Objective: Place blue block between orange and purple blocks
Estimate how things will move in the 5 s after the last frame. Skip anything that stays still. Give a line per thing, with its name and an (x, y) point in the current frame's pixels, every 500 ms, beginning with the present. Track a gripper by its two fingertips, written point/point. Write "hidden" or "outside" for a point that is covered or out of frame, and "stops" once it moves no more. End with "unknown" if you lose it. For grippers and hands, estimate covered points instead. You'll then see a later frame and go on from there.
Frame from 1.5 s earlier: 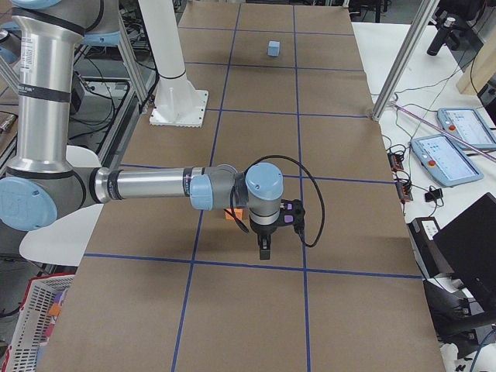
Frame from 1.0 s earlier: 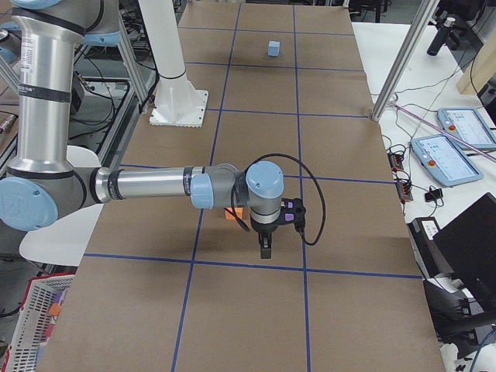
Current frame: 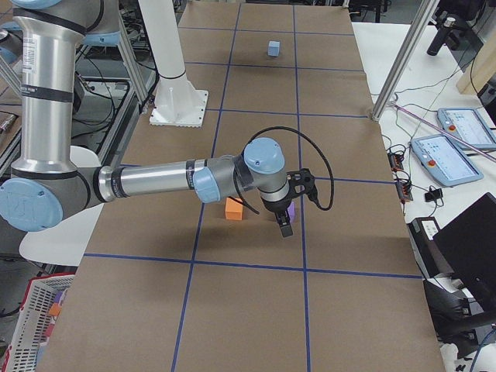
light blue block: (274, 49) (274, 49) (274, 49) (274, 49) (274, 49) (274, 50) (275, 50) (278, 61) (278, 78) (275, 99) (271, 105)
robot's left gripper: outside outside/(286, 4) (286, 18)/(282, 23) (280, 36)/(276, 43) (274, 42)/(271, 50) (271, 46)/(268, 53) (272, 49)/(269, 54) (279, 56)/(277, 60) (272, 77)/(271, 82) (271, 97)/(270, 103) (269, 99)/(268, 107)
robot's right gripper: (280, 207)/(288, 232) (286, 201)/(295, 225) (288, 192)/(297, 216) stops

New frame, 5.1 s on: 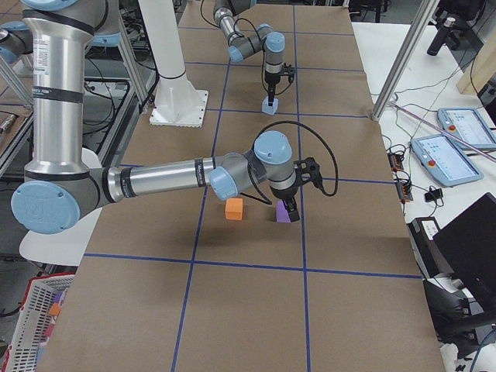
light blue block: (270, 106) (270, 106) (270, 106) (270, 106) (270, 106) (270, 106) (270, 106) (270, 106) (270, 107) (274, 113) (279, 118)
robot's left gripper: (268, 98)/(267, 108) (275, 88)/(274, 98) (292, 59)/(289, 68) (300, 30)/(298, 40) (299, 17)/(295, 27) outside/(288, 3) outside stops
robot's right gripper: (286, 193)/(294, 217) (288, 191)/(295, 215) (297, 163)/(301, 186) (298, 124)/(297, 144) (286, 95)/(283, 111) (276, 90)/(272, 102) (272, 91)/(267, 101) (272, 96)/(266, 106) (271, 99)/(265, 110) (270, 101)/(266, 109) (276, 103)/(274, 109)

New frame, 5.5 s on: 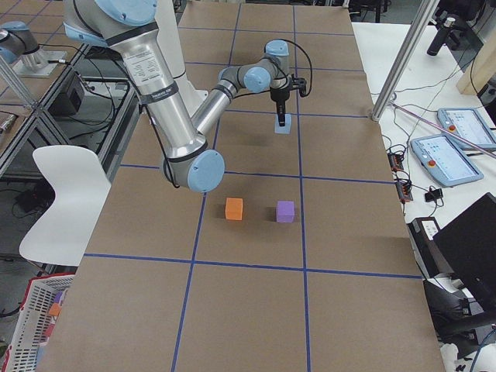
light blue block: (283, 124) (275, 159) (267, 194) (264, 206) (264, 203) (262, 207) stops
robot's left gripper: outside outside outside outside outside outside outside outside outside outside/(267, 1) outside/(268, 1)
robot's right gripper: (281, 118)/(281, 125) (279, 151)/(281, 160) (264, 192)/(266, 202) (262, 204)/(263, 215) (264, 197)/(264, 207) (262, 200)/(262, 211) (262, 195)/(262, 213) (273, 193)/(275, 213) (285, 210)/(292, 233) (273, 226)/(279, 252) (266, 232)/(270, 258)

